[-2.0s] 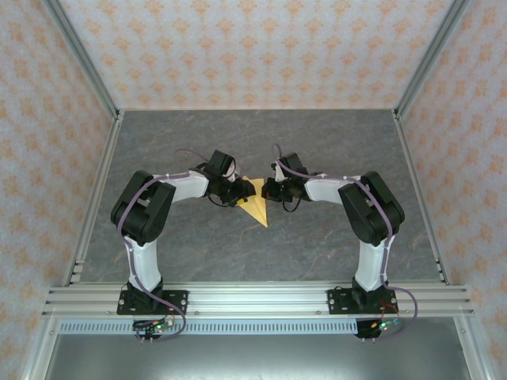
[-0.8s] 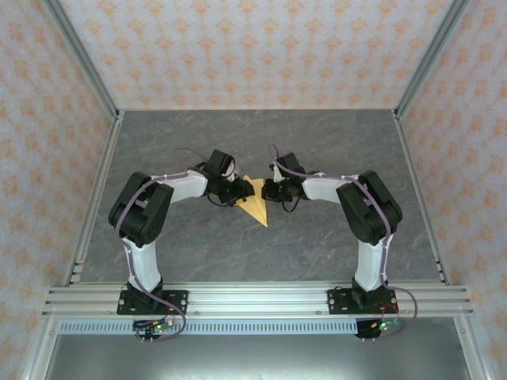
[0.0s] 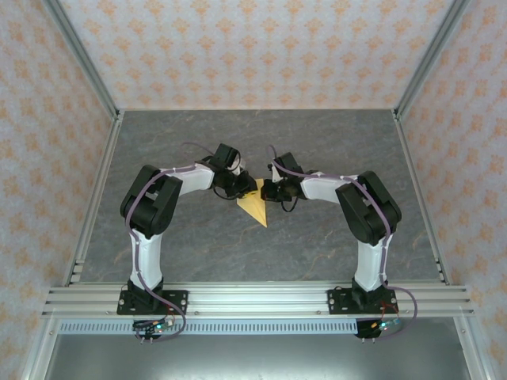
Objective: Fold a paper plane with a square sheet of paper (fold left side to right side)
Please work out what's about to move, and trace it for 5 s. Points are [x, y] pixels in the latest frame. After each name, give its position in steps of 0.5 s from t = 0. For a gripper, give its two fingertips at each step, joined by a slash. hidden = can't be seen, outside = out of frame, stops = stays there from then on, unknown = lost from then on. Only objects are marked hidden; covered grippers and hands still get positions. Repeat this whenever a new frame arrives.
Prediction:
robot's right gripper: [263, 196]/[263, 196] [262, 196]/[263, 196] [260, 193]/[267, 194] [253, 199]/[258, 200] [255, 214]/[260, 215] [257, 218]/[262, 218] [258, 220]/[264, 220] [266, 228]/[271, 228] [257, 213]/[261, 213] [257, 220]/[261, 221] [259, 223]/[263, 224]

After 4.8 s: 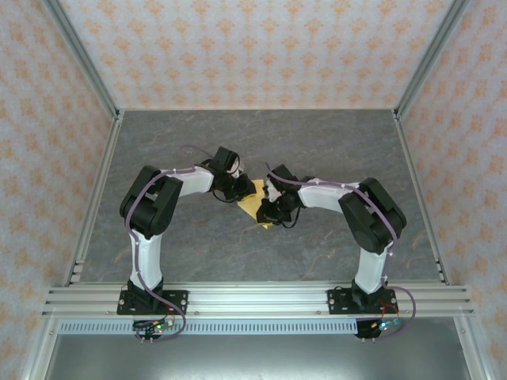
robot's left gripper: [253, 196]/[255, 194] [253, 196]/[255, 194] [252, 196]/[255, 195] [252, 196]/[255, 195] [252, 196]/[255, 194] [256, 193]/[257, 192] [266, 207]/[266, 207] [266, 209]/[266, 209] [265, 204]/[265, 204] [259, 192]/[259, 192] [255, 184]/[256, 184]
robot's right gripper: [259, 223]/[262, 223] [262, 224]/[265, 225] [268, 228]/[269, 228] [267, 221]/[268, 221] stops

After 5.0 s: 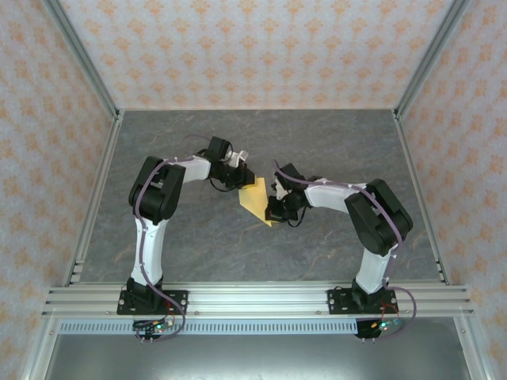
yellow folded paper: [255, 198] [255, 198] [256, 198] [256, 198] [256, 198] [257, 186] [259, 158] [257, 141] [260, 144] [271, 155] [277, 183]
robot's left gripper: [255, 184]/[256, 184] [246, 172]/[247, 171] [220, 157]/[226, 154] [241, 192]/[248, 189] [247, 190]/[253, 187] [255, 185]/[255, 185] [251, 134]/[251, 134] [252, 127]/[252, 127] [251, 133]/[255, 131] [202, 144]/[218, 141] [173, 151]/[192, 146]
robot's right gripper: [269, 220]/[269, 220] [269, 220]/[270, 220] [265, 194]/[276, 196] [274, 185]/[289, 188] [277, 184]/[292, 186] [282, 178]/[302, 186] [288, 158]/[295, 170] [265, 152]/[268, 159] [266, 157]/[266, 158] [279, 166]/[280, 166] [280, 193]/[281, 192]

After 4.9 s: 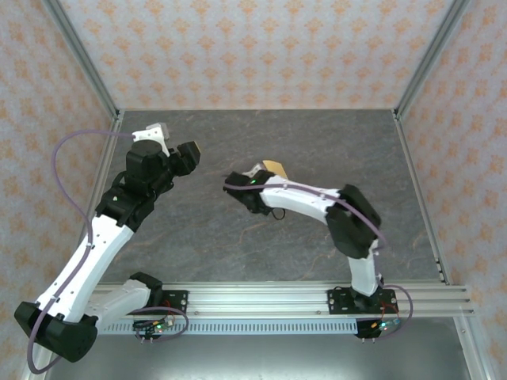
yellow folded paper: [276, 180] [278, 193] [278, 199] [278, 199] [278, 199] [264, 196] [261, 195] [260, 195] [260, 196] [262, 202] [264, 205]
robot's left gripper: [174, 150]/[193, 145] [173, 154]/[192, 148] [213, 169]/[228, 162] [251, 185]/[261, 178] [264, 186]/[272, 181] [258, 181]/[258, 181] [253, 176]/[253, 176] [253, 178]/[253, 178] [253, 178]/[253, 178] [238, 185]/[249, 184] [253, 203]/[266, 210]
robot's right gripper: [283, 188]/[283, 188] [275, 211]/[278, 203] [261, 207]/[286, 190] [295, 176]/[316, 183] [293, 174]/[310, 183] [286, 178]/[301, 187] [274, 176]/[281, 182] [267, 179]/[271, 182] [269, 183]/[270, 184] [273, 191]/[273, 191] [275, 190]/[275, 190]

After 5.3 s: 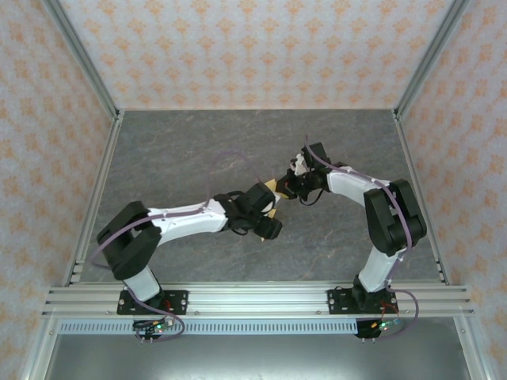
yellow folded paper: [264, 206] [266, 207] [267, 208] [267, 207] [268, 203] [273, 201] stops
robot's left gripper: [262, 221]/[276, 229] [264, 220]/[275, 226] [266, 223]/[271, 226] [267, 224]/[268, 224] [272, 214]/[273, 214] [275, 213]/[275, 213] [277, 214]/[277, 214] [277, 213]/[277, 213] [276, 214]/[278, 213] [270, 208]/[276, 206] [264, 201]/[271, 198]
robot's right gripper: [275, 192]/[275, 193] [274, 195]/[274, 195] [275, 197]/[275, 198] [277, 193]/[281, 195] [293, 181]/[305, 187] [280, 195]/[292, 200] [277, 195]/[287, 200] stops

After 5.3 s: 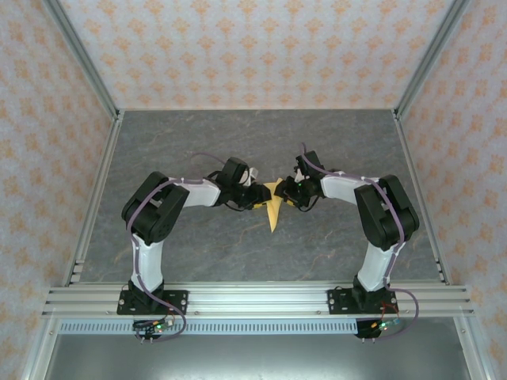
robot's right gripper: [276, 196]/[285, 201] [276, 196]/[285, 201] [277, 192]/[286, 198] [275, 182]/[285, 189] [274, 183]/[284, 191] stops

